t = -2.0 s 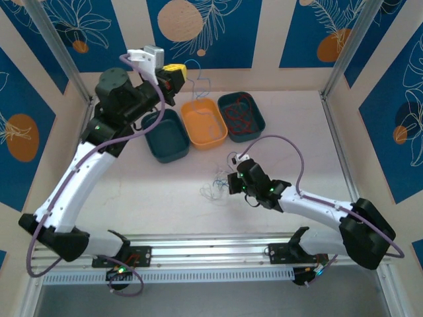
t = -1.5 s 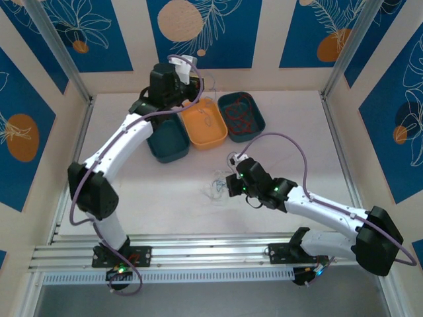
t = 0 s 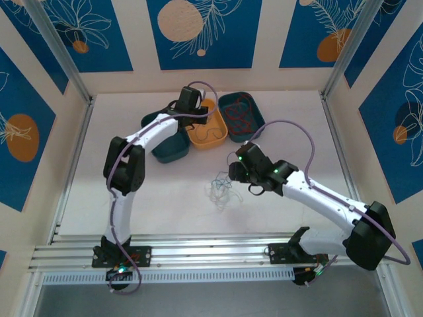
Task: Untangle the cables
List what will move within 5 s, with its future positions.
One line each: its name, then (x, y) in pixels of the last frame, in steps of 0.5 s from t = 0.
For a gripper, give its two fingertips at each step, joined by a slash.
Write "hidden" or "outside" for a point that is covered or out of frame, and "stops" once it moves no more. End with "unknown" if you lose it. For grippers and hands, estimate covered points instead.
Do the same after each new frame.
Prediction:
blue cable: (224, 177) (224, 177) (224, 177) (224, 177) (224, 177) (224, 177) (223, 178) (224, 178) (225, 174) (227, 166) (227, 156)
robot's left gripper: (202, 114)/(202, 114) (198, 112)/(209, 113) (192, 107)/(212, 108) (164, 115)/(187, 115) (139, 143)/(163, 140) (138, 152)/(161, 148) (140, 152)/(163, 148) (140, 152)/(163, 148) (144, 153)/(167, 151) (164, 151)/(184, 153) (192, 165)/(207, 174)
robot's right gripper: (234, 170)/(246, 171) (241, 172)/(251, 174) (241, 170)/(249, 172) (239, 168)/(244, 169) (236, 170)/(240, 170) (233, 173)/(237, 174) (233, 176)/(237, 176) (237, 176)/(237, 176) (239, 162)/(239, 162) (235, 150)/(236, 150) (233, 138)/(234, 138)

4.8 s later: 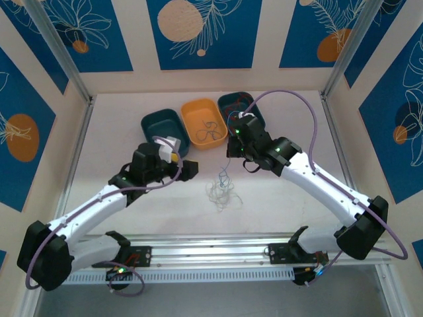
blue cable: (227, 158) (227, 153) (230, 151) (231, 149) (222, 151) (210, 161) (206, 153) (206, 147) (208, 141) (203, 130) (195, 121)
white cable: (223, 191) (223, 191) (224, 190) (224, 189) (216, 182) (213, 183) (210, 182) (208, 180) (206, 178) (206, 175) (205, 173)
white cable: (219, 195) (221, 195) (222, 195) (222, 194) (215, 188) (213, 189) (210, 189) (207, 188) (199, 188) stops
robot's left gripper: (180, 157)/(198, 163) (210, 178)/(224, 189) (225, 177)/(231, 180) (217, 171)/(217, 171) (208, 152)/(208, 152) (205, 150)/(205, 150) (203, 139)/(204, 139) (202, 128)/(202, 128) (201, 122)/(201, 122) (199, 119)/(199, 119) (182, 103)/(182, 103)
robot's right gripper: (234, 142)/(234, 142) (234, 134)/(234, 134) (237, 135)/(237, 135) (246, 137)/(247, 137) (241, 146)/(242, 146) (225, 165)/(232, 164) (213, 172)/(221, 169) (214, 184)/(226, 179) (204, 186)/(219, 177) (201, 177)/(213, 171) (216, 181)/(220, 180)

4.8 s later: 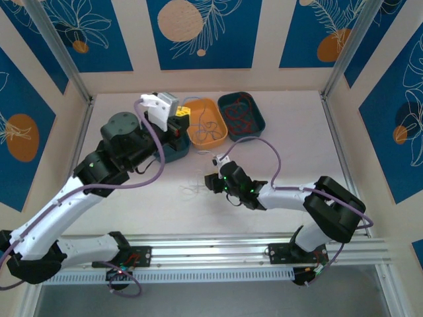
blue cable: (197, 122) (193, 119) (188, 116) (183, 113) (174, 109) (177, 108) (190, 110) (204, 111) (206, 116) (204, 123) (204, 126)
white cable: (205, 174) (205, 173) (205, 172) (208, 173) (214, 178) (220, 182) (225, 184) (231, 186) stops
white cable: (196, 188) (196, 188) (196, 188) (199, 189) (204, 188) (210, 189) (217, 190) (223, 192) stops
robot's left gripper: (189, 110)/(189, 110) (177, 95)/(177, 96) (178, 92)/(178, 92) (177, 92)/(177, 92) (161, 89)/(161, 89) (161, 84)/(161, 84) (180, 77)/(180, 77) (199, 88)/(199, 88) (200, 95)/(200, 95) (198, 112)/(201, 112) (194, 113)/(204, 113)
robot's right gripper: (208, 176)/(214, 174) (226, 184)/(230, 183) (217, 182)/(232, 176) (199, 167)/(211, 161) (220, 172)/(220, 172) (237, 179)/(237, 179) (248, 179)/(249, 179) (248, 177)/(248, 177) stops

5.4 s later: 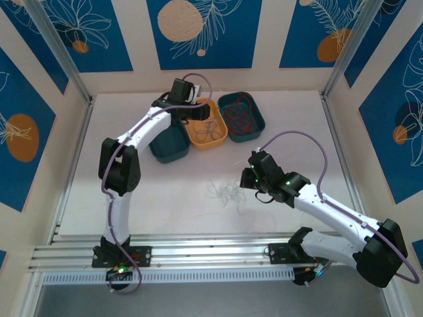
white cable: (232, 186) (232, 186) (232, 186) (232, 186) (233, 186) (236, 179) (235, 169) (227, 172) (230, 183) (233, 187) (236, 187)
white cable: (225, 192) (225, 192) (225, 192) (225, 192) (225, 192) (228, 189) (228, 184) (221, 187) (222, 191) (225, 192) (228, 192)
robot's left gripper: (194, 112)/(206, 113) (205, 112)/(211, 112) (208, 116)/(214, 116) (208, 124)/(212, 125) (207, 127)/(211, 127) (204, 107)/(211, 108) (183, 120)/(203, 123) (179, 159)/(197, 167) (186, 179)/(200, 183) (205, 181)/(215, 186) (211, 184)/(219, 189)
robot's right gripper: (246, 175)/(246, 175) (246, 175)/(247, 175) (247, 175)/(248, 175) (247, 175)/(248, 175) (247, 175)/(248, 175) (245, 167)/(245, 167) (238, 152)/(238, 152) (229, 157)/(229, 157) (242, 180)/(244, 180) (241, 181)/(245, 182) (235, 183)/(242, 186)

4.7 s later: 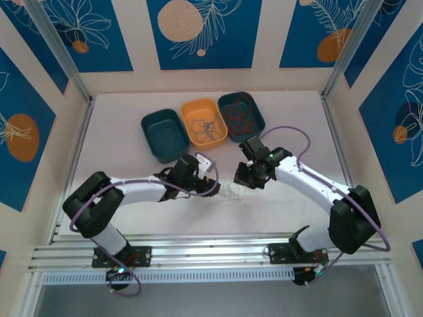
white cable: (233, 188) (237, 187) (240, 187) (236, 183) (235, 173) (249, 156) (267, 138) (299, 110) (261, 117) (226, 120) (194, 120)
white cable: (226, 192) (229, 191) (231, 191) (224, 188) (217, 185) (211, 185) (206, 185) (200, 190) stops
robot's left gripper: (210, 181)/(219, 186) (211, 184)/(219, 189) (211, 186)/(219, 190) (214, 190)/(215, 191) (204, 184)/(204, 184) (193, 187)/(193, 187) (187, 190)/(187, 190) (184, 190)/(184, 190) (182, 166)/(195, 171) (184, 148)/(203, 158) (129, 144)/(155, 146)
robot's right gripper: (239, 182)/(244, 183) (228, 179)/(236, 181) (225, 179)/(232, 181) (230, 176)/(231, 176) (248, 162)/(249, 162) (259, 145)/(260, 145) (274, 119)/(274, 119) (295, 103)/(295, 103) (264, 110)/(265, 110) (230, 114)/(230, 114) (190, 108)/(190, 108)

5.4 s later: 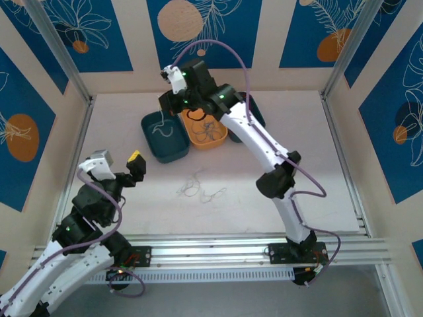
white cable: (163, 124) (170, 122) (166, 131) (167, 135) (168, 138) (168, 138) (168, 138) (168, 138) hidden hidden hidden
white cable: (198, 189) (198, 189) (198, 189) (198, 189) (198, 189) (198, 189) (199, 189) (202, 189) (209, 190) (210, 187) (207, 183)
robot's left gripper: (110, 155)/(137, 151) (103, 162)/(130, 156) (103, 162)/(130, 157) (118, 159)/(146, 157) (151, 157)/(174, 159) (185, 161)/(196, 163) (197, 167)/(205, 171) (201, 169)/(201, 169) (200, 155)/(200, 155) (199, 153)/(199, 153) (196, 151)/(196, 151)
robot's right gripper: (161, 102)/(161, 102) (157, 107)/(158, 107) (165, 127)/(165, 126) (171, 133)/(177, 131) (203, 135)/(218, 134) (228, 153)/(252, 156) (238, 150)/(262, 157) (237, 154)/(260, 160) (221, 167)/(241, 169) (204, 181)/(218, 178) (204, 185)/(211, 183)

